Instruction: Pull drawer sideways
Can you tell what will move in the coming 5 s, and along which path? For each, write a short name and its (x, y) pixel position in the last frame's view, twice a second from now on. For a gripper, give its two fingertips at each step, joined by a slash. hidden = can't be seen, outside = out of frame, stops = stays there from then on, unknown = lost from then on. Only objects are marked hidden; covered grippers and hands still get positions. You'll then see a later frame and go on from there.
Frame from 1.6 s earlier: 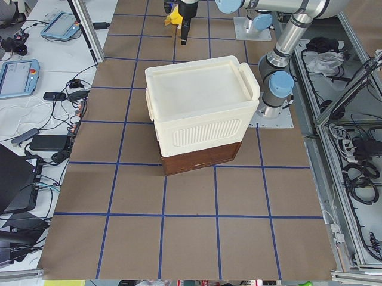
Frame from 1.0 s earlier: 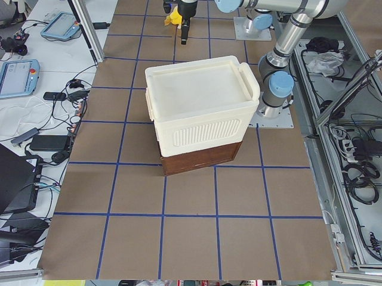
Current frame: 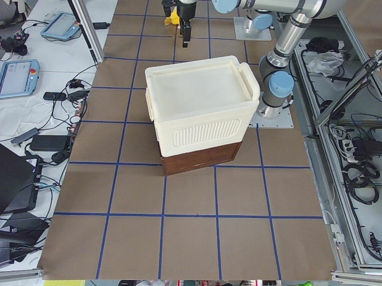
black robot gripper: (185, 48)/(186, 44) (184, 59)/(187, 56) (183, 70)/(189, 68) (180, 83)/(187, 81) (178, 89)/(185, 88) (176, 96)/(184, 94) (175, 99)/(183, 98) (176, 101)/(184, 100) stops

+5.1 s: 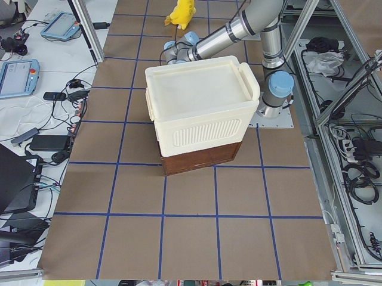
black robot gripper: (177, 103)/(184, 101) (178, 103)/(183, 102) (179, 103)/(182, 102) (179, 102)/(181, 102) (178, 101)/(181, 101) (177, 100)/(180, 99) (177, 98)/(179, 97) (176, 96)/(179, 95) (176, 93)/(178, 93) (175, 91)/(177, 90) (174, 88)/(177, 87)

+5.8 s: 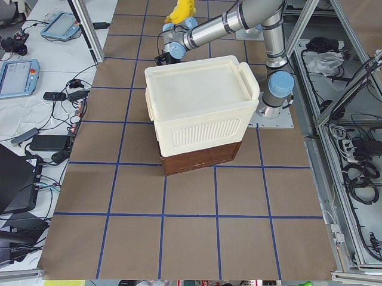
black robot gripper: (173, 83)/(175, 83) (172, 81)/(176, 79) (171, 77)/(177, 75) (171, 61)/(177, 59) (176, 48)/(182, 43) (179, 40)/(185, 33) (178, 42)/(182, 36) (176, 43)/(179, 40) (176, 44)/(177, 42) stops

